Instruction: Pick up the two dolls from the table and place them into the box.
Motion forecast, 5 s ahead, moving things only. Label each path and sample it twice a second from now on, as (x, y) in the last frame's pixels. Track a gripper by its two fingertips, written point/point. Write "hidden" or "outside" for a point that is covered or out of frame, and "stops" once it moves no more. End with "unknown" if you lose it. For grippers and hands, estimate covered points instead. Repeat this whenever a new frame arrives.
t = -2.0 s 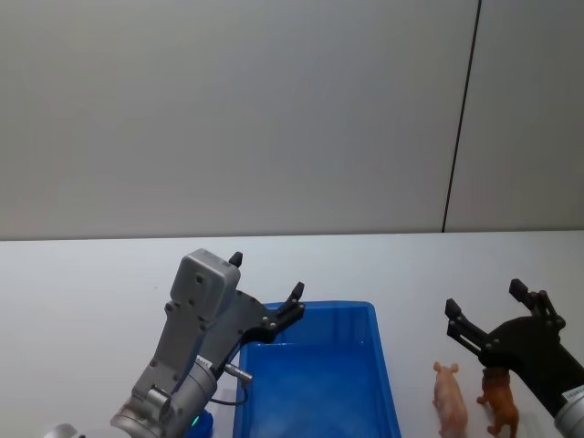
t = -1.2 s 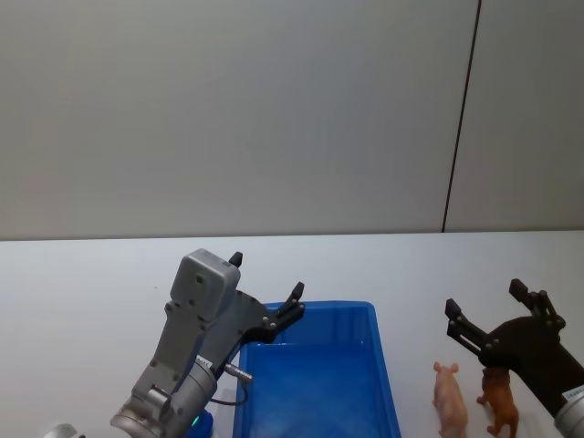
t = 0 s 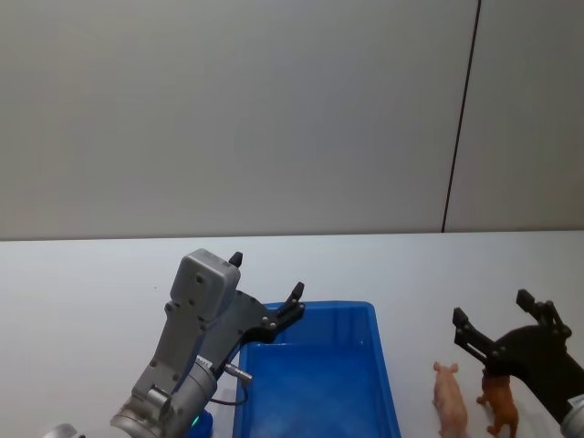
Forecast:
brown toy lion: (498, 396) (498, 396) (498, 396) (498, 396) (498, 394) (490, 376) (456, 342) (405, 339) (360, 371) (322, 399) (322, 399)
robot's right gripper: (457, 315)/(517, 297) (470, 348)/(530, 332) (480, 381)/(540, 366) (480, 410)/(534, 397) (488, 417)/(515, 411) (489, 400)/(506, 395) (455, 365)/(472, 358) (390, 348)/(406, 339) (322, 355)/(353, 333) (332, 356)/(381, 326) (380, 359)/(434, 333)

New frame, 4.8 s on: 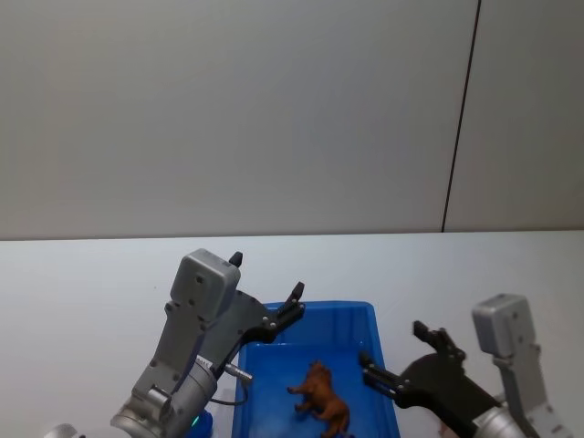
brown toy lion: (322, 399) (322, 399) (322, 399) (322, 399) (322, 399) (322, 399) (315, 399) (305, 399) (296, 400) (290, 398) (288, 398)
pink toy pig: (450, 402) (450, 402) (450, 402) (450, 402) (448, 399) (454, 379) (425, 379) (387, 385) (349, 391) (342, 389) (339, 389)
robot's right gripper: (363, 356)/(415, 328) (401, 368)/(459, 345) (422, 394)/(480, 374) (425, 414)/(478, 396) (435, 415)/(462, 406) (444, 399)/(467, 391) (435, 362)/(457, 353) (387, 337)/(407, 326) (340, 331)/(370, 313) (348, 326)/(399, 300) (395, 321)/(451, 300)

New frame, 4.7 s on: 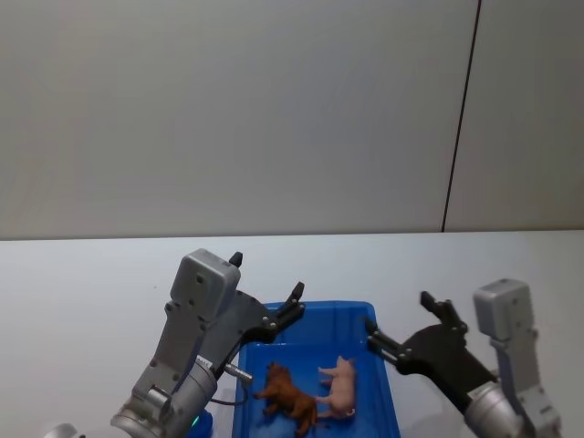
blue pawn-shaped toy: (193, 421) (193, 421) (193, 421) (193, 421) (193, 421) (193, 421) (192, 420) (190, 419) (191, 416) (198, 393) (213, 358)
robot's left gripper: (237, 257)/(295, 286) (237, 257)/(295, 286) (223, 268)/(281, 295) (187, 300)/(245, 324) (155, 340)/(212, 362) (146, 365)/(201, 386) (148, 382)/(200, 404) (168, 397)/(197, 410) (182, 401)/(196, 407) (191, 381)/(202, 386) (206, 342)/(213, 346)
robot's right gripper: (366, 322)/(419, 297) (405, 321)/(462, 300) (416, 321)/(475, 301) (420, 321)/(478, 302) stops

